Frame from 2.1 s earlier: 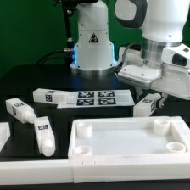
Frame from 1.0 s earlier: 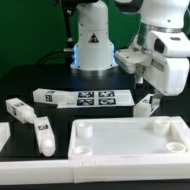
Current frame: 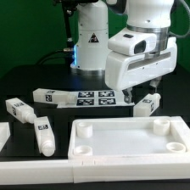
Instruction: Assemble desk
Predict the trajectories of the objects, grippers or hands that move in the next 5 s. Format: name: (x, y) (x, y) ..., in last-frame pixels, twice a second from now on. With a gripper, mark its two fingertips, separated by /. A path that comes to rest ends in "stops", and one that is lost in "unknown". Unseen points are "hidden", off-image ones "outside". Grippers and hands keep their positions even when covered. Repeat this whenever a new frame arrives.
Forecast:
white desk leg: (147, 106) (147, 106) (147, 106) (147, 106) (147, 106) (147, 106) (147, 106) (147, 106) (147, 104) (148, 90) (153, 79)
gripper: (132, 102)/(149, 94) (134, 99)/(163, 99) (137, 98)/(165, 102) (129, 102)/(155, 105) (126, 104)/(152, 104) (127, 103)/(153, 106) (128, 104)/(153, 108) (133, 106)/(154, 111) (139, 107)/(149, 109) (138, 83)/(150, 83) (137, 72)/(151, 70)

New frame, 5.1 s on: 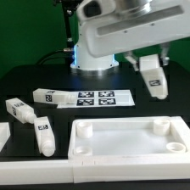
white desk leg: (154, 77) (162, 76) (170, 77) (171, 84) (175, 97) (177, 109) (179, 116) (179, 118) (182, 118) stops
gripper: (142, 69)/(157, 66) (143, 69)/(159, 67) (156, 59)/(173, 56) (161, 67)/(179, 64) (164, 79)/(182, 77) (167, 89)/(185, 86) (170, 99)/(187, 96) (169, 101)/(187, 98) (159, 103)/outside (163, 105)/outside (171, 104)/outside

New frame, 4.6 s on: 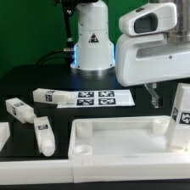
white desk leg: (182, 119) (181, 119) (180, 119) (178, 119) (177, 119) (177, 119) (178, 120) (177, 120) stops
gripper: (163, 105)/outside (171, 104)/(188, 103) (174, 102)/outside (175, 102)/outside (162, 101)/outside (162, 103)/outside (171, 100)/(188, 100) (172, 99)/(187, 102) (173, 98)/(182, 102) (155, 100)/outside (156, 105)/outside

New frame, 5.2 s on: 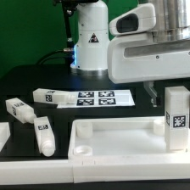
gripper: (161, 105)/outside (167, 104)/(185, 105) (171, 102)/(178, 106) (159, 101)/outside (156, 104)/outside (168, 104)/(188, 104) (173, 102)/(185, 106) (176, 102)/(184, 106) (162, 102)/outside (161, 105)/outside (167, 104)/outside

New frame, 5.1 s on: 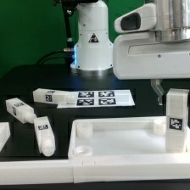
white desk leg: (177, 122) (177, 122) (178, 122) (174, 122) (171, 122) stops
white desk tabletop: (128, 140) (128, 140) (128, 140) (124, 136) (123, 138) stops
gripper: (169, 104)/(188, 104) (175, 102)/(186, 106) (179, 101)/(184, 106) (181, 102)/(180, 107) (184, 92)/(186, 101) (182, 76)/(188, 83) (150, 71)/(166, 71) (133, 75)/(161, 72) (128, 76)/(159, 73) (128, 76)/(159, 73) (106, 79)/(143, 75)

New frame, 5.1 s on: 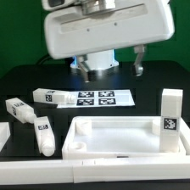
white desk leg: (45, 136) (45, 136) (45, 136) (45, 136) (45, 136) (44, 133) (42, 128) (69, 94) (84, 93) (114, 91) (118, 92)
gripper: (95, 80)/(132, 76) (65, 90)/(103, 84) (38, 116)/(73, 108) (35, 120)/(69, 113) (25, 136)/(58, 130) (30, 140)/(57, 135) (35, 135)/(49, 132) (64, 97)/(76, 94) (75, 100)/(85, 96) (104, 95)/(110, 91) (122, 96)/(123, 92)

